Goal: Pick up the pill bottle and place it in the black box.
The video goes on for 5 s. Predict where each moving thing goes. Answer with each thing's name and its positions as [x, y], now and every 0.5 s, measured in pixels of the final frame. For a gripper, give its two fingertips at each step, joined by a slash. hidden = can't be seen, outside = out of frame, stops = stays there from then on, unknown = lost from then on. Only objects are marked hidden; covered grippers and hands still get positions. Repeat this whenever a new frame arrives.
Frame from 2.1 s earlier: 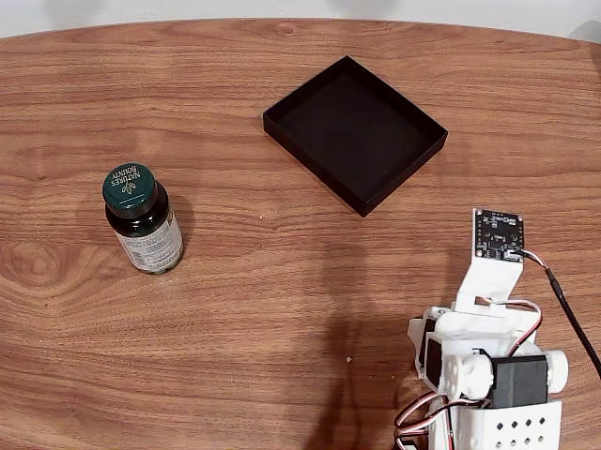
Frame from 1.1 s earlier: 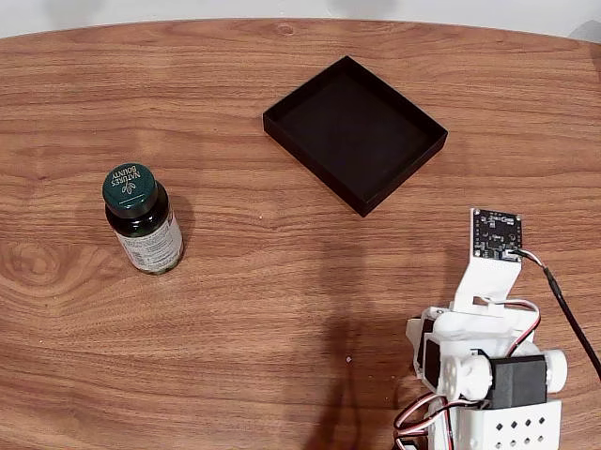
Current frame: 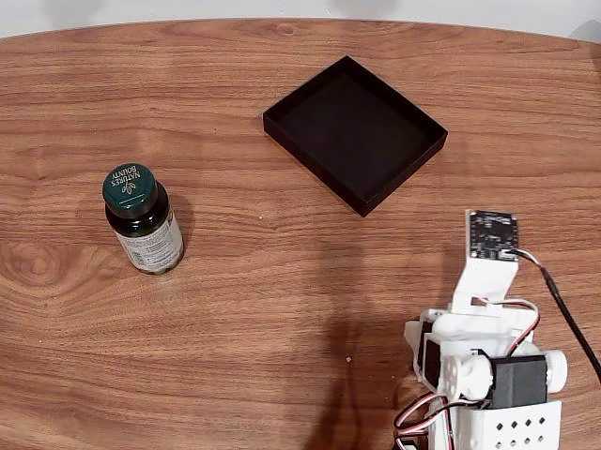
gripper: [513, 72]/[489, 74] [491, 48]/[430, 55] [384, 45]/[316, 67] [280, 80]/[207, 121] [261, 125]/[165, 184] [253, 136]/[147, 199] [248, 132]/[140, 187] [265, 153]/[152, 205] [251, 136]/[146, 180] [231, 136]/[135, 178] [224, 131]/[127, 179]

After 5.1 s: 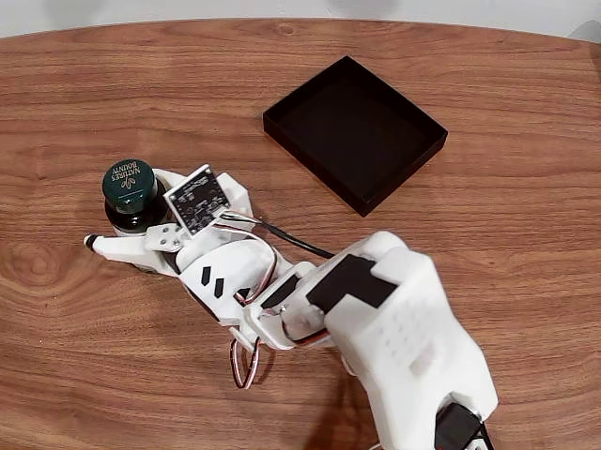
pill bottle with green cap: [142, 217] [137, 218] [127, 212] [178, 159] [246, 97] [333, 67] [361, 66] [358, 79] [357, 87] stops
gripper: [218, 130]/[122, 180] [196, 137]/[130, 178] [198, 142]/[137, 179] [251, 93]/[177, 128] [371, 21]/[293, 34] [434, 1]/outside [443, 3]/outside [440, 10]/[382, 8] [441, 18]/[379, 15] [447, 24]/[356, 22] outside

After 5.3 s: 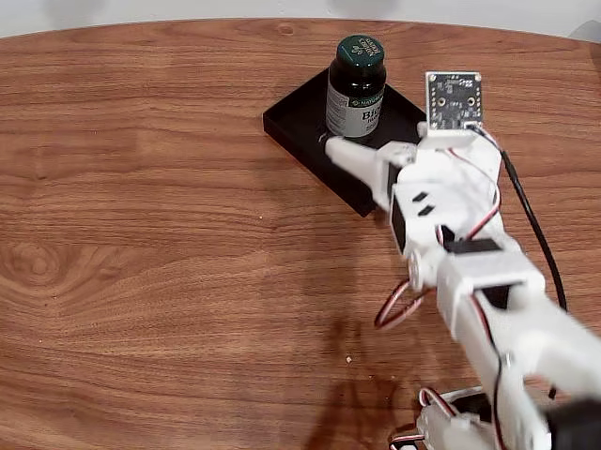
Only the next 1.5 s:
gripper: outside outside/[395, 2] [503, 49]/[424, 54] [504, 75]/[471, 78]

